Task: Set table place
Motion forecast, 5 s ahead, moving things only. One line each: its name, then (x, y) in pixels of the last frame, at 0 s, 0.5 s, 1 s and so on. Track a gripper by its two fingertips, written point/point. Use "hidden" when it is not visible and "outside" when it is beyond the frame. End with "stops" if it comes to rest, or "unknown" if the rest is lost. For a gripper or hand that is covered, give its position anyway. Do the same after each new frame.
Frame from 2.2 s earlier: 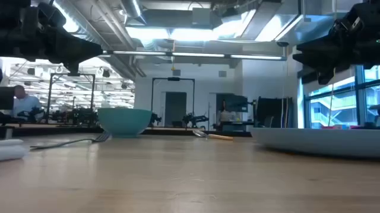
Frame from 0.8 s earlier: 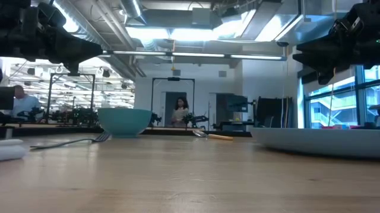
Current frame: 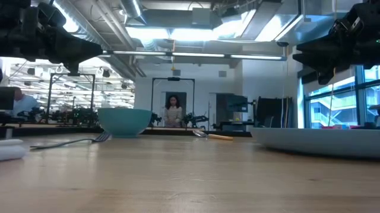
robot's left gripper: (102, 51)/(100, 48) (102, 51)/(100, 48) (103, 50)/(102, 48) (103, 49)/(102, 46) (103, 39)/(102, 36) (103, 41)/(103, 39) (103, 51)/(104, 49) (104, 56)/(104, 54) (105, 60)/(104, 55) stops
robot's right gripper: (296, 50)/(292, 57) (296, 48)/(292, 56) (294, 38)/(291, 47) (291, 49)/(291, 56) (293, 46)/(291, 56) outside/(298, 6) (278, 60)/(281, 64) (290, 107)/(293, 107) (285, 111)/(288, 111) (297, 115)/(301, 114) (301, 116)/(304, 115)

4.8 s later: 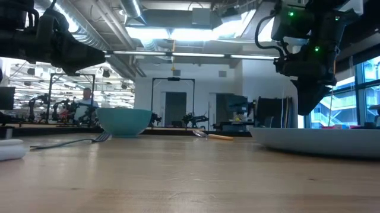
white shallow plate: (330, 142) (330, 142) (330, 142) (305, 130) (253, 103) (204, 82) (186, 130) (178, 145) stops
robot's left gripper: (105, 60)/(104, 55) (105, 60)/(104, 55) (105, 60)/(104, 55) (105, 60)/(104, 55) (105, 60)/(104, 55) (105, 60)/(104, 55) (105, 60)/(104, 55) (105, 61)/(104, 56) (107, 55)/(108, 51) (125, 57)/(126, 54) (132, 101)/(135, 101)
robot's right gripper: (300, 116)/(304, 115) (302, 117)/(305, 116) (306, 131)/(310, 129) (308, 138)/(312, 135) (307, 134)/(307, 134) (239, 102)/(239, 102) (229, 139)/(230, 140) (222, 111)/(223, 112) (213, 75)/(214, 75) (208, 73)/(209, 73) (213, 70)/(214, 70)

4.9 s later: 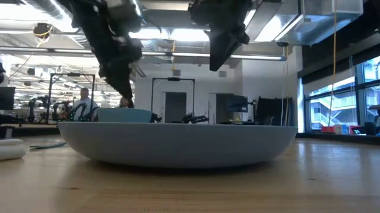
teal bowl: (124, 122) (124, 122) (125, 121) (125, 118) (126, 120) (126, 122) (146, 94) (154, 65) (165, 83) (173, 95) (179, 103)
robot's left gripper: (129, 98)/(131, 98) (137, 100)/(140, 99) (137, 105)/(140, 105) (136, 119)/(138, 119) (137, 114)/(139, 114) (136, 114)/(136, 114) (151, 84)/(151, 84) (164, 32)/(164, 31) (169, 54)/(169, 54) (184, 67)/(185, 65) (192, 74)/(193, 67)
robot's right gripper: (213, 71)/(214, 71) (213, 67)/(214, 67) (213, 67)/(214, 67) (214, 67)/(215, 67) (214, 67)/(216, 67) (220, 68)/(221, 68) (260, 69)/(261, 68) (293, 82)/(293, 81) (265, 6)/(265, 7) outside outside

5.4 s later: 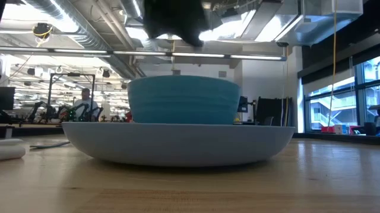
robot's left gripper: (199, 40)/(202, 25) (172, 45)/(175, 42) (121, 34)/(125, 34) (92, 85)/(98, 83) (88, 119)/(93, 117) (83, 135)/(87, 134) (83, 138)/(90, 135) (102, 121)/(110, 115) (97, 122)/(105, 118) (88, 142)/(97, 141) (87, 143)/(97, 141)
robot's right gripper: outside outside outside/(272, 1) outside/(273, 0) (271, 1)/(272, 2) (271, 1)/(272, 2) (271, 1)/(272, 2) (270, 1)/(271, 3) (276, 0)/(277, 2) outside outside

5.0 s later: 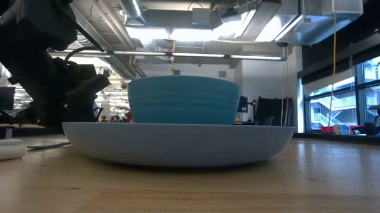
metal fork: (72, 141) (70, 142) (68, 143) (68, 143) (67, 142) hidden (68, 146) (63, 146) (58, 146) stops
folded white napkin: (11, 150) (11, 150) (11, 150) (11, 150) (11, 150) (11, 150) (11, 150) (7, 151) (3, 152) stops
robot's left gripper: (87, 143)/(97, 141) (88, 136)/(93, 136) (83, 139)/(88, 140) (83, 138)/(91, 138) (87, 142)/(88, 142) (105, 118)/(106, 118) (91, 146)/(91, 146) (83, 134)/(89, 134) (76, 116)/(87, 117) (106, 49)/(111, 50) (121, 15)/(124, 16)

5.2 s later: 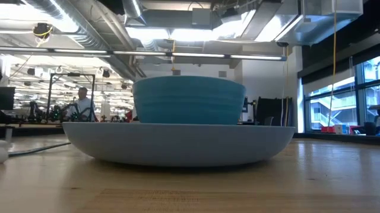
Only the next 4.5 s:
robot's left gripper: (119, 13)/(123, 13) (117, 19)/(120, 21) (116, 22)/(120, 23) (115, 23)/(119, 25) (115, 27)/(117, 28) (115, 28)/(116, 29) (115, 28)/(116, 29) (115, 29)/(115, 29) (116, 28)/(117, 29) (122, 25)/(124, 25)
robot's right gripper: outside (218, 49)/(219, 50) (217, 75)/(218, 75) (207, 83)/(208, 84) (209, 83)/(210, 84) (208, 82)/(210, 83) (209, 83)/(215, 84) (208, 101)/(215, 101) (207, 112)/(213, 113) (209, 116)/(215, 117)

